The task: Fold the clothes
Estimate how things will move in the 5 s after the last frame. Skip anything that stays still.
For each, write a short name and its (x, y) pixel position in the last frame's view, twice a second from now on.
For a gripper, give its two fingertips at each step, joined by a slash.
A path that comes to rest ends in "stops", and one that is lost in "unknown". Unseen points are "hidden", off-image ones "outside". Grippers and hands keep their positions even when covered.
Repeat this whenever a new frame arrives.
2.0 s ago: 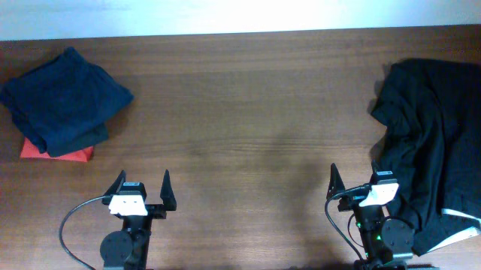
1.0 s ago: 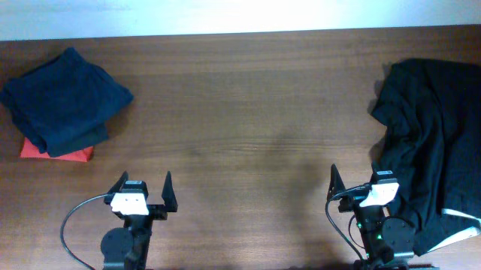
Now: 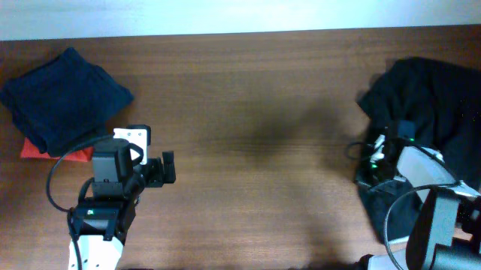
black shorts: (424, 143) (369, 136) (315, 130) (272, 124) (267, 132) (258, 141) (255, 138) (255, 130) (248, 132) (242, 133) (242, 133)
robot's left gripper: (132, 155)/(171, 155) (154, 135)/(189, 141) (244, 198)/(244, 198) (173, 114)/(204, 111) (201, 125)/(201, 125) (182, 190)/(185, 190) (181, 224)/(210, 217) (171, 150)/(177, 148) (156, 192)/(178, 176) (164, 196)/(164, 196) (163, 197)/(163, 197)
robot's right gripper: (361, 185)/(361, 185) (313, 140)/(349, 144) (345, 146)/(381, 159) (349, 149)/(386, 161) (350, 149)/(387, 162) (328, 197)/(356, 211) (342, 187)/(351, 192) (333, 177)/(342, 182) (334, 179)/(344, 185) (325, 199)/(341, 209) (317, 206)/(331, 218)

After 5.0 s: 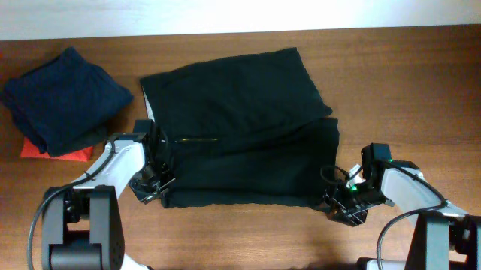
black shorts: (242, 133) (238, 126) (242, 140) (238, 140) (222, 133) (218, 133) (230, 134) (264, 136) (271, 142) (262, 154) (252, 166)
robot's left gripper: (163, 197)/(163, 197) (164, 197)/(164, 197) (161, 190)/(161, 190) (159, 165)/(159, 165) (140, 156)/(140, 155) (133, 147)/(138, 134) (141, 172)/(155, 156) (174, 120)/(196, 111) (173, 130)/(173, 130) (160, 176)/(160, 176) (160, 204)/(160, 204)
robot's right gripper: (317, 206)/(331, 218) (349, 164)/(350, 164) (343, 110)/(343, 110) (316, 97)/(316, 97) (293, 76)/(293, 76) (294, 113)/(311, 112) (329, 145)/(329, 145) (342, 132)/(363, 138) (342, 132)/(360, 138) (334, 136)/(340, 137) (357, 135)/(365, 138)

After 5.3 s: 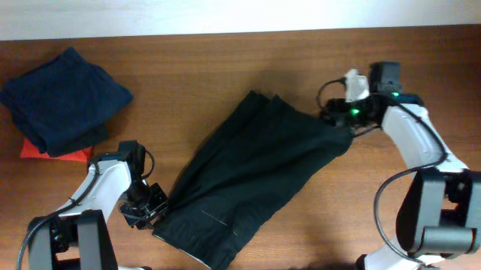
black shorts: (247, 174) (247, 174) (247, 174) (233, 161) (249, 160) (284, 166) (292, 168) (292, 165) (291, 162) (287, 163) (274, 157)
robot's left gripper: (155, 227)/(167, 219) (152, 226)/(168, 214) (190, 212)/(209, 207) (146, 122)/(171, 113) (158, 142)/(184, 131) (178, 149)/(202, 140) (201, 151)/(208, 149) (200, 149)/(207, 148) (197, 154)/(205, 152) (174, 173)/(206, 165) (193, 139)/(193, 139)
robot's right gripper: (320, 115)/(339, 115) (323, 125)/(350, 125) (324, 125)/(354, 125) (312, 126)/(341, 127) (366, 141)/(366, 141) (378, 183)/(383, 186) (360, 125)/(384, 135) (350, 116)/(350, 116) (351, 111)/(356, 112) (385, 122)/(401, 129) (324, 132)/(325, 132)

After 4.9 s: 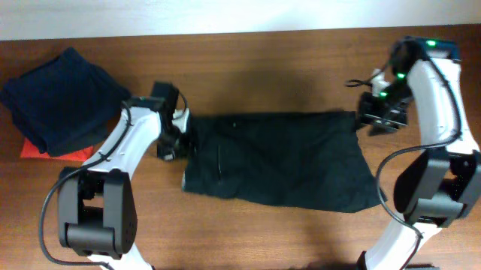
black shorts: (284, 160) (234, 146) (248, 144) (268, 141) (276, 146) (279, 148) (277, 147) (279, 144) (273, 141) (228, 131) (159, 116)
robot's left gripper: (196, 164)/(196, 164) (170, 136)/(170, 136) (198, 125)/(198, 125) (236, 126)/(236, 126) (291, 131)/(291, 131) (246, 75)/(266, 74) (226, 133)/(243, 133) (231, 100)/(260, 112) (268, 120)/(268, 120) (151, 63)/(151, 64) (44, 63)/(44, 63)
robot's right gripper: (354, 131)/(369, 135) (229, 169)/(230, 168) (249, 152)/(250, 152) (317, 166)/(320, 166) (317, 166)/(320, 166) (341, 122)/(347, 123) (296, 182)/(303, 182) (315, 141)/(334, 140) (316, 146)/(336, 145) (359, 131)/(381, 135) (359, 134)/(381, 137)

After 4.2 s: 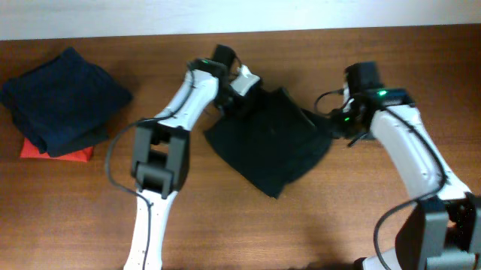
black shorts: (269, 140) (200, 125) (132, 111) (77, 99) (74, 108) (70, 108) (72, 107) stops
robot's left gripper: (255, 115)/(255, 116) (86, 53)/(87, 53) (40, 78)/(40, 78) outside/(22, 33) (50, 110)/(72, 100) (116, 88)/(148, 86) (143, 152)/(181, 152) (116, 171)/(161, 172) (117, 172)/(161, 172) (116, 172)/(161, 173) (129, 171)/(169, 172)
robot's right gripper: (335, 131)/(356, 132) (359, 133)/(381, 137) (359, 134)/(381, 138) (359, 136)/(381, 139) (357, 138)/(380, 141) (345, 137)/(382, 143) (339, 165)/(377, 171) (351, 176)/(393, 179) (334, 165)/(373, 161) stops

